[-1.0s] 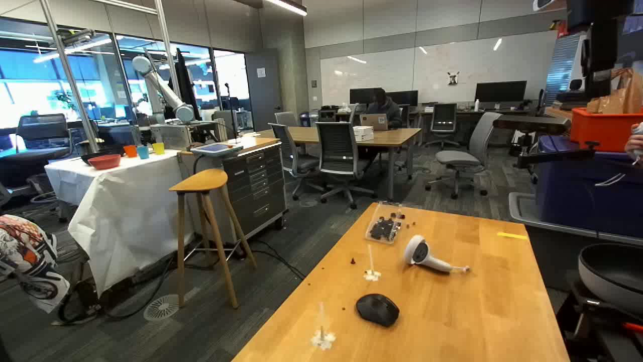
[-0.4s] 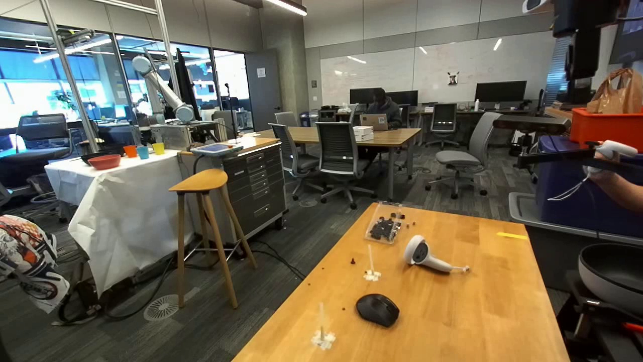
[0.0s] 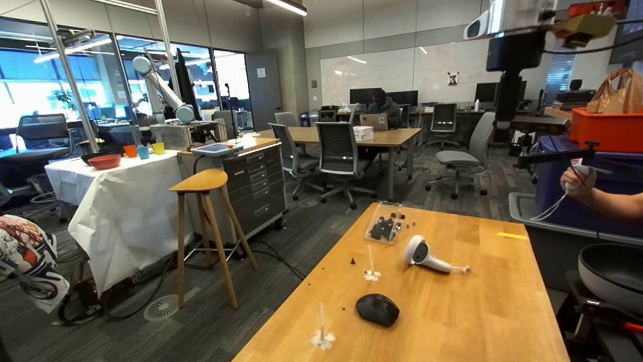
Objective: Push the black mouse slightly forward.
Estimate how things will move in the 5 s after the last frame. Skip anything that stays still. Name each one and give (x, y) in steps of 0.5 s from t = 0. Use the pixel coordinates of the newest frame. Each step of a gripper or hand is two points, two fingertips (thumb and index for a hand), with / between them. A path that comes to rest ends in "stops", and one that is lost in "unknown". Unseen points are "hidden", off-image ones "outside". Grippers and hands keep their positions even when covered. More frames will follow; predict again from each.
human hand: (579, 167)/(564, 181) (561, 190)/(549, 207) (556, 214)/(545, 232) (558, 232)/(544, 250) (553, 242)/(539, 256) (551, 246)/(539, 259) (562, 236)/(550, 251) (577, 215)/(565, 231) (583, 196)/(571, 208) (590, 176)/(578, 185) (598, 168)/(586, 175)
gripper: (501, 131)/(501, 142) (456, 190)/(453, 210) (438, 231)/(432, 258) (426, 271)/(423, 293) (410, 290)/(409, 294) (401, 299)/(400, 304) (394, 305)/(393, 309) (394, 306)/(393, 311) (393, 266)/(392, 270) (422, 220)/(421, 224) (439, 195)/(439, 199)

